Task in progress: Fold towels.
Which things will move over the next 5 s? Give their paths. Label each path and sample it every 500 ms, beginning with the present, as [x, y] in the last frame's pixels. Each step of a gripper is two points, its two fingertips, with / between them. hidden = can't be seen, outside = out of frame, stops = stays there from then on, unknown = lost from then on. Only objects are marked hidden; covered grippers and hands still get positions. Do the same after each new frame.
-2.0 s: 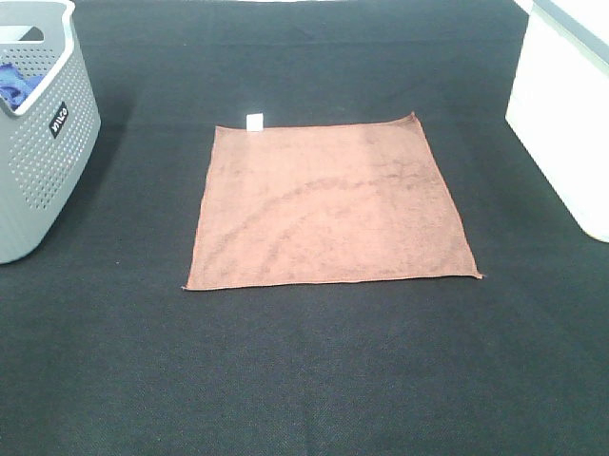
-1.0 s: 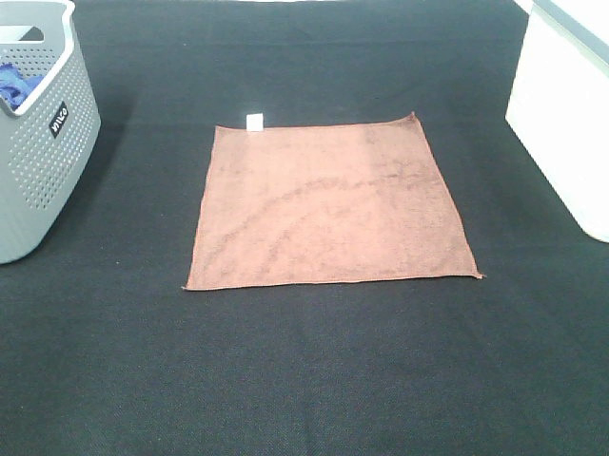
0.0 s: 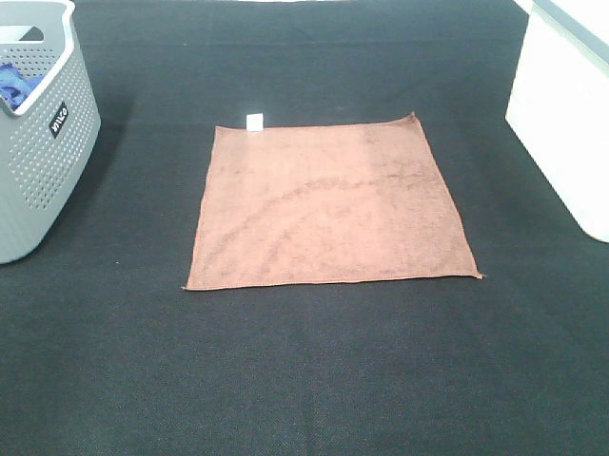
left gripper: outside outside outside outside outside outside outside [137, 225]/[108, 253] [222, 220]/[184, 250] [219, 248]/[172, 273] [244, 248]/[209, 262]
right gripper: outside outside outside outside outside outside outside [516, 204]/[594, 226] [472, 219]/[540, 237] [435, 240]/[492, 257] [408, 235]/[455, 247]

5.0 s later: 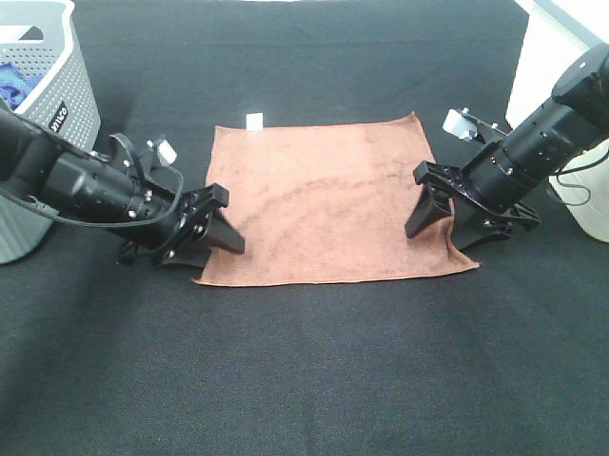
orange towel: [328, 206] [328, 206] [315, 232] [308, 247] [304, 227] [307, 212] [308, 210] [307, 211] [307, 211] [303, 210] [265, 200]
left gripper: [244, 248]/[209, 262] [225, 261]/[219, 268] [180, 288]/[176, 294] [159, 290]/[154, 298] [170, 225]/[166, 233] [197, 195]/[193, 203] [214, 187]/[187, 196] [209, 197]/[157, 213] [210, 202]/[172, 220] [193, 199]/[182, 206] [166, 152]/[161, 157]
right gripper: [408, 235]/[455, 247] [430, 244]/[440, 247] [449, 273]/[456, 277] [446, 277]/[453, 281] [426, 199]/[432, 204] [413, 169]/[419, 173] [407, 166]/[444, 178] [411, 174]/[472, 191] [413, 177]/[474, 194] [413, 177]/[474, 195] [412, 181]/[474, 199]

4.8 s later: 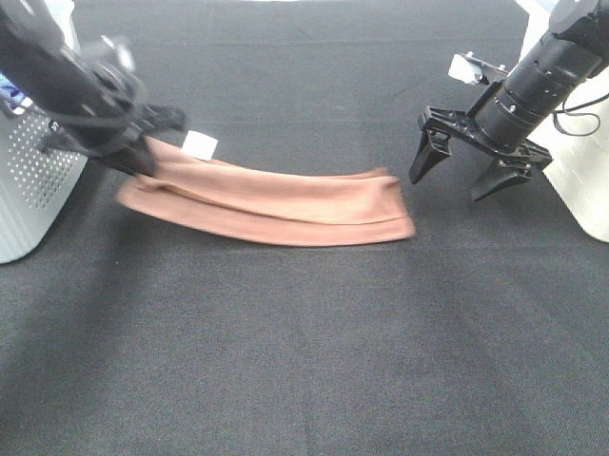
orange towel: [266, 199] [265, 202] [308, 206] [314, 206] [320, 206] stops
left gripper: [155, 168]/[150, 174] [189, 132]/[183, 136] [324, 155]/[317, 160] [350, 127]/[322, 141] [355, 91]/[310, 112] [293, 55]/[251, 76] [281, 57]/[239, 80] [268, 65]/[225, 83] [249, 64]/[203, 76] outside outside
right gripper: [412, 181]/[474, 199] [412, 181]/[474, 199] [412, 181]/[474, 199] [394, 164]/[452, 188] [363, 139]/[416, 170] [322, 139]/[364, 172] [328, 178]/[367, 205] [347, 188]/[391, 211] [377, 178]/[429, 197] [427, 137]/[491, 151] [493, 133]/[568, 142]

